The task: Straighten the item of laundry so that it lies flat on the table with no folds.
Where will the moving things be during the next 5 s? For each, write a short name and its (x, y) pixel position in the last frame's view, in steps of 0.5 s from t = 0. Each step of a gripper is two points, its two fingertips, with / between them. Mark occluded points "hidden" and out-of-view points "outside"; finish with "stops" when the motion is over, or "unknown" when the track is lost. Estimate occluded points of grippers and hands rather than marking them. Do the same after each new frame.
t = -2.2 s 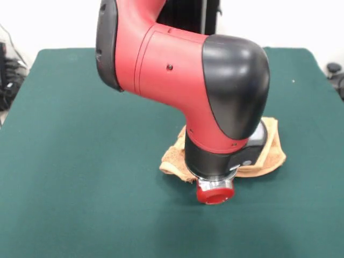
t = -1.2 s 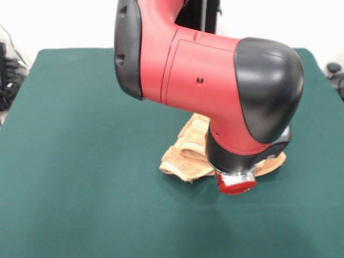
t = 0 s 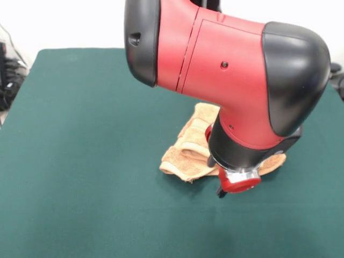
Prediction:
gripper: (214, 186)/(211, 176) (215, 192)/(209, 170) (214, 191)/(208, 169) (206, 189)/(199, 167) (200, 189)/(194, 168) (200, 188)/(194, 167) (197, 170)/(193, 149) (193, 163)/(189, 142) (185, 161)/(182, 140) (181, 161)/(178, 140) (178, 161)/(175, 140)

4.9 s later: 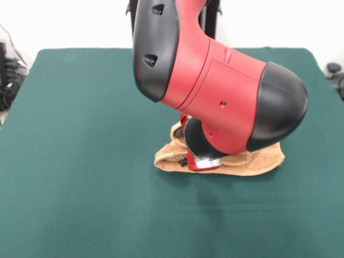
gripper: (179, 161)/(176, 140) (178, 161)/(175, 140) (177, 162)/(174, 141) (176, 162)/(173, 141) (176, 162)/(173, 141) (171, 163)/(169, 142) (166, 164)/(164, 143) (167, 164)/(164, 143) (168, 165)/(166, 143) (168, 165)/(165, 143) (167, 158)/(166, 149)

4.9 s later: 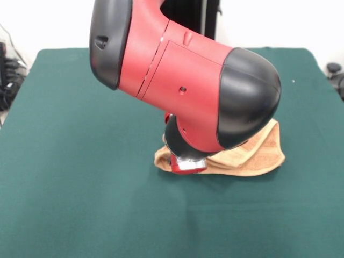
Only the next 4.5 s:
orange towel: (223, 144) (223, 144) (223, 143) (217, 144) (197, 156) (171, 182) (172, 185) (121, 183) (138, 159) (140, 114)
gripper: (167, 159)/(166, 148) (167, 154)/(167, 154) (167, 154)/(167, 154) (168, 131)/(168, 131) (147, 108)/(147, 108) (112, 137)/(112, 137) (115, 150)/(115, 150) (70, 135)/(70, 135) (100, 73)/(100, 73) (113, 10)/(113, 10)

